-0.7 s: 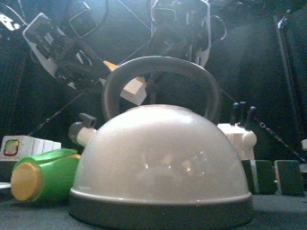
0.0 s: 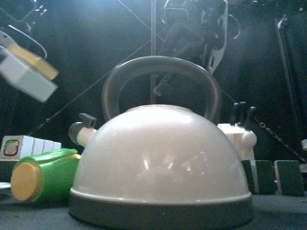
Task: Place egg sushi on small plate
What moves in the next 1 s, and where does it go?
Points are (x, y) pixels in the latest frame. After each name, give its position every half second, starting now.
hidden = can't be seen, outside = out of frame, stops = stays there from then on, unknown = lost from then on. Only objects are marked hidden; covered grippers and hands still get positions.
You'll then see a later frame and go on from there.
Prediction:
egg sushi: (27, 73) (0, 146) (2, 181)

